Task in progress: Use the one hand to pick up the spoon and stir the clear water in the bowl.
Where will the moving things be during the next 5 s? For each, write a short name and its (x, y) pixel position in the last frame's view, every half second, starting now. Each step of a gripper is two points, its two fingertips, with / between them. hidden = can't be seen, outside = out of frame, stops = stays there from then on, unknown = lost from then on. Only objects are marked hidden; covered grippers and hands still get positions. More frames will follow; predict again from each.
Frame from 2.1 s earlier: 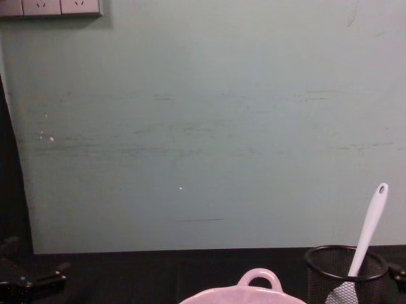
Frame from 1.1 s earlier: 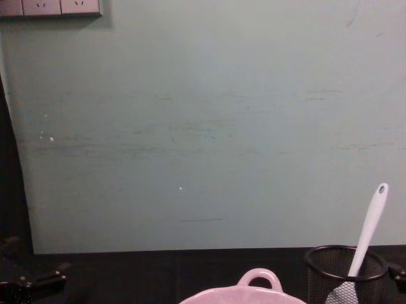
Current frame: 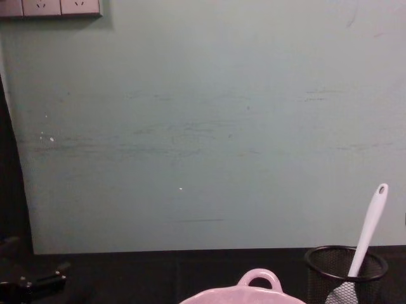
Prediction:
white silicone spatula: (356, 265) (356, 265) (356, 265) (356, 265) (356, 265) (356, 265) (355, 261) (353, 247) (343, 190) (333, 134) (261, 157)
robot's right gripper: outside (391, 193)/outside (371, 192)/(402, 214) (350, 193)/(380, 214) (351, 193)/(379, 213) (357, 198)/(373, 209) (366, 202)/(370, 205) (359, 181)/(363, 182) (352, 120)/(357, 120) (328, 66)/(333, 66) (253, 88)/(257, 88)

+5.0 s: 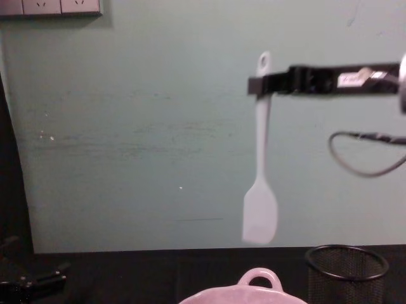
white silicone spatula: (261, 157) (244, 227) (232, 250) (225, 252) (219, 254) (239, 259) (226, 264) (210, 259) (221, 256) (244, 261) (207, 269)
robot's right gripper: (253, 88)/(257, 88) (230, 153)/(234, 152) (216, 179)/(220, 177) (187, 194)/(192, 192) (187, 186)/(192, 183) (221, 192)/(226, 188) (209, 188)/(214, 185) (185, 184)/(190, 181) (211, 182)/(216, 179) (231, 188)/(236, 185) (190, 198)/(195, 195)

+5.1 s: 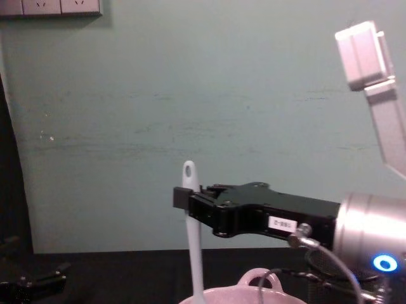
white silicone spatula: (197, 270) (215, 265) (234, 260) (230, 266) (203, 274) (213, 258) (240, 259) (213, 272) (205, 263) (209, 259) (203, 263)
robot's right gripper: (179, 196)/(185, 193) (178, 186)/(184, 183) (218, 184)/(224, 182) (212, 198)/(217, 195) (172, 201)/(178, 199) (190, 185)/(196, 182) (225, 185)/(231, 182) (190, 202)/(196, 199) (175, 192)/(181, 189) (212, 188)/(219, 185) (208, 200)/(214, 197)

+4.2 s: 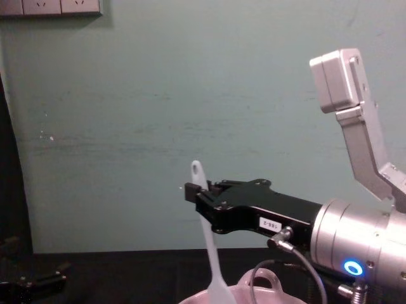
white silicone spatula: (213, 256) (207, 261) (200, 265) (198, 270) (213, 272) (229, 274) (203, 275) (211, 261) (238, 256) (232, 258) (225, 261)
robot's right gripper: (190, 190)/(196, 187) (224, 190)/(230, 186) (186, 205)/(192, 202) (178, 192)/(184, 189) (216, 184)/(222, 181) (220, 194)/(226, 190) (174, 202)/(180, 198) (184, 192)/(190, 189) (217, 192)/(223, 188) (191, 206)/(197, 202) (173, 196)/(179, 193)

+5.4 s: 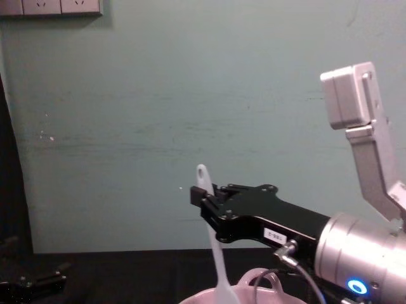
white silicone spatula: (219, 262) (208, 270) (197, 277) (210, 274) (239, 265) (259, 230) (288, 180) (329, 171) (362, 189) (354, 220) (346, 247)
robot's right gripper: (196, 193)/(202, 190) (212, 207)/(218, 203) (169, 211)/(175, 207) (191, 196)/(197, 193) (225, 190)/(231, 187) (241, 163)/(247, 161) (283, 98)/(288, 99) (345, 85)/(350, 86) (365, 121)/(370, 122) (351, 152)/(356, 153) (348, 177)/(353, 178)

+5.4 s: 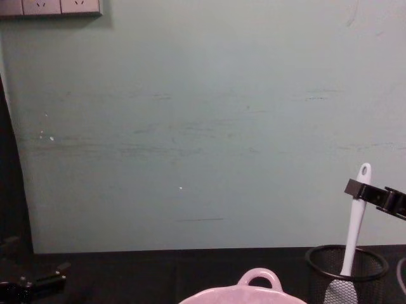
white silicone spatula: (349, 255) (350, 261) (350, 261) (354, 263) (355, 264) (356, 265) stops
robot's right gripper: (351, 186)/(355, 188) (351, 195)/(356, 196) (348, 194)/(356, 197) (339, 189)/(362, 198) (336, 188)/(367, 200) (338, 202)/(374, 206) (347, 227)/(389, 209) (382, 229)/outside outside outside outside

